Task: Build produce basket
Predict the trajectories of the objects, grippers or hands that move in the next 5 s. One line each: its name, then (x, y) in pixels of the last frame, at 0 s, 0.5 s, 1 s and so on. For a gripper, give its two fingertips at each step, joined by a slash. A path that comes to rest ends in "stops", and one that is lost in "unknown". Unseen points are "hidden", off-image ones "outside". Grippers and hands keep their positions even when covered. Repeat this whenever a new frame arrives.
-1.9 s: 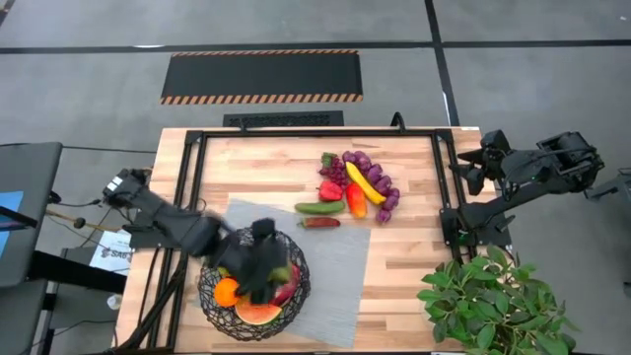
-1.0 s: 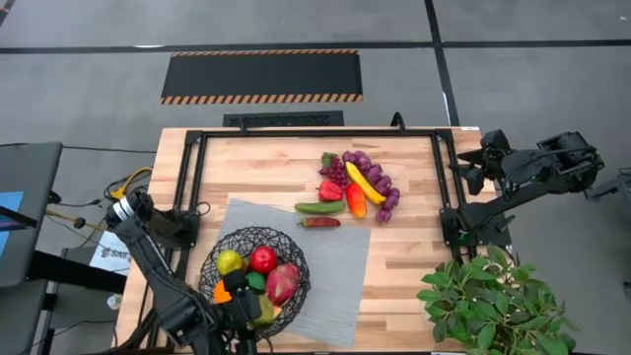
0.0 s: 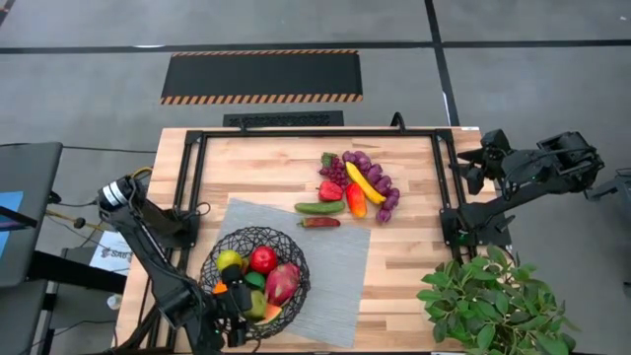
robot's left gripper: (262, 290)/(265, 315) (264, 299)/(265, 325) (264, 298)/(265, 327) (261, 301)/(263, 329) (253, 299)/(256, 326) (291, 230)/(296, 259) (336, 183)/(345, 206) (346, 177)/(359, 195) (330, 173)/(338, 193) (329, 182)/(332, 203) (329, 184)/(332, 202)

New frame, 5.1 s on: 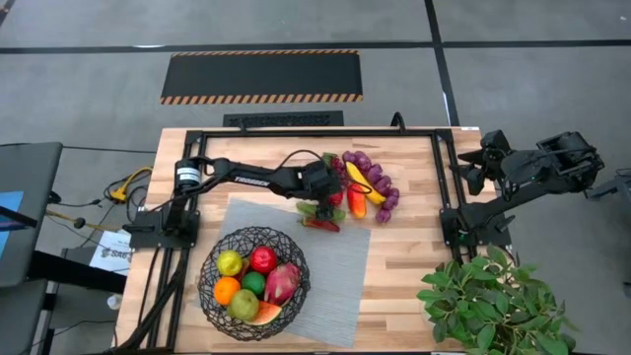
red bell pepper: (331, 194) (305, 213) (278, 232) (251, 251) (250, 249) stops
robot's left gripper: (329, 185)/(332, 201) (334, 183)/(337, 199) (284, 224)/(286, 243) (248, 239)/(255, 257) (244, 237)/(252, 253) (242, 234)/(251, 256) (263, 207)/(276, 230) (318, 170)/(332, 191) (331, 154)/(341, 175) (334, 142)/(344, 162) (338, 150)/(347, 170)

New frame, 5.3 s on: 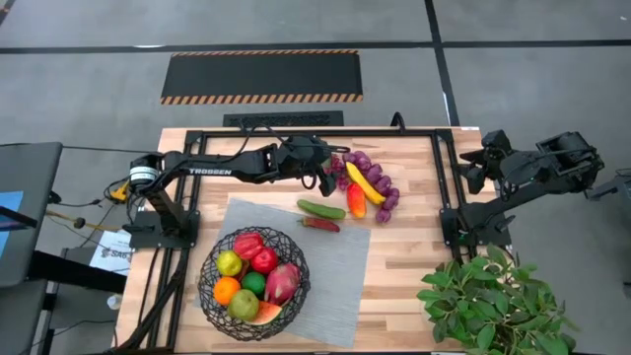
red-orange mango: (356, 200) (356, 200) (356, 200) (356, 200) (356, 200) (356, 200) (354, 201) (347, 203) (343, 208) stops
robot's left gripper: (337, 150)/(347, 169) (338, 150)/(347, 171) (337, 140)/(347, 159) (337, 135)/(350, 150) (335, 138)/(349, 151) (338, 152)/(350, 166) (356, 178)/(361, 198) (356, 191)/(360, 211) (356, 196)/(361, 215) stops
robot's right gripper: (448, 166)/(458, 157) (445, 163)/(454, 153) (440, 170)/(442, 158) (424, 189)/(423, 177) (423, 191)/(423, 179) (423, 192)/(423, 180) (422, 194)/(422, 182) (421, 195)/(422, 184) (422, 193)/(422, 183) (429, 172)/(429, 159) (413, 180)/(417, 168)

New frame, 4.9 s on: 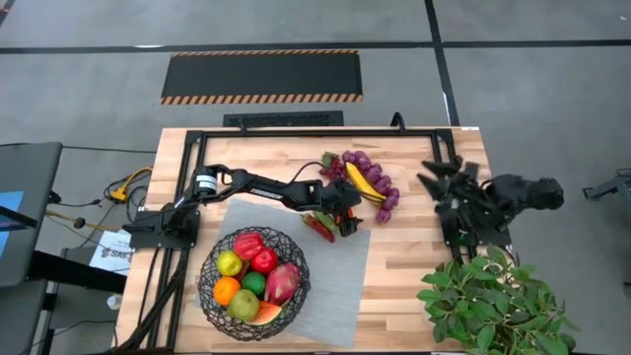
red-orange mango: (343, 211) (343, 218) (343, 221) (343, 224) (342, 227) (340, 227) hidden hidden hidden hidden hidden
green cucumber: (322, 217) (321, 213) (321, 213) (320, 212) (319, 211) (318, 210) (317, 210) (314, 210) stops
red chili pepper: (318, 227) (318, 227) (316, 230) (314, 232) (314, 233) (314, 233) (313, 233) (307, 233) (300, 234) stops
robot's left gripper: (357, 201)/(363, 220) (340, 180)/(352, 197) (333, 198)/(349, 211) (335, 203)/(350, 214) (345, 207)/(352, 214) (359, 206)/(363, 220) (353, 218)/(343, 239) (351, 220)/(339, 240) (349, 222)/(338, 241) (344, 222)/(337, 235) (349, 218)/(342, 231)
robot's right gripper: (419, 172)/(424, 160) (408, 187)/(411, 176) (407, 189)/(411, 178) stops

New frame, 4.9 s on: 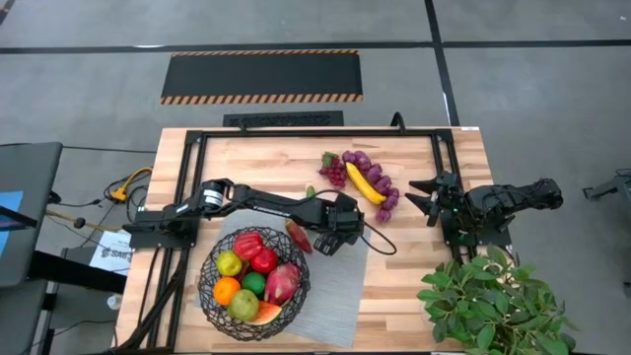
robot's left gripper: (346, 219)/(339, 231) (351, 211)/(345, 226) (307, 232)/(301, 250) (283, 250)/(275, 266) (286, 247)/(276, 264) (296, 242)/(284, 265) (319, 203)/(308, 227) (319, 206)/(305, 223) (311, 210)/(296, 226) (307, 215)/(292, 229) (309, 216)/(295, 230)

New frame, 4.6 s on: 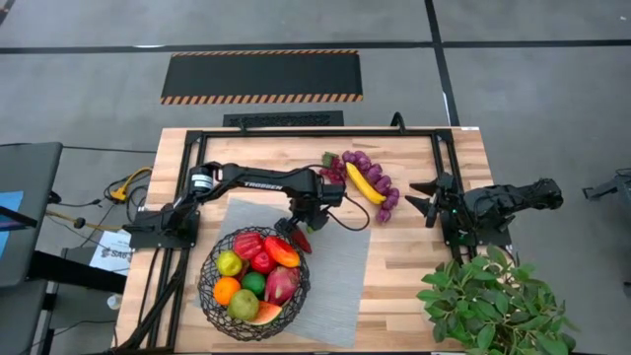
red chili pepper: (298, 236) (298, 236) (298, 236) (298, 236) (299, 235) (303, 233) (304, 232) (317, 224) (323, 227) (348, 259) (350, 265)
robot's left gripper: (307, 216)/(292, 231) (308, 216)/(295, 230) (312, 210)/(303, 220) (297, 224)/(286, 231) (303, 221)/(293, 228) (305, 216)/(296, 224) (301, 218)/(298, 221) (312, 210)/(309, 213) (315, 204)/(313, 207) (314, 251)/(312, 254) (344, 239)/(337, 252)

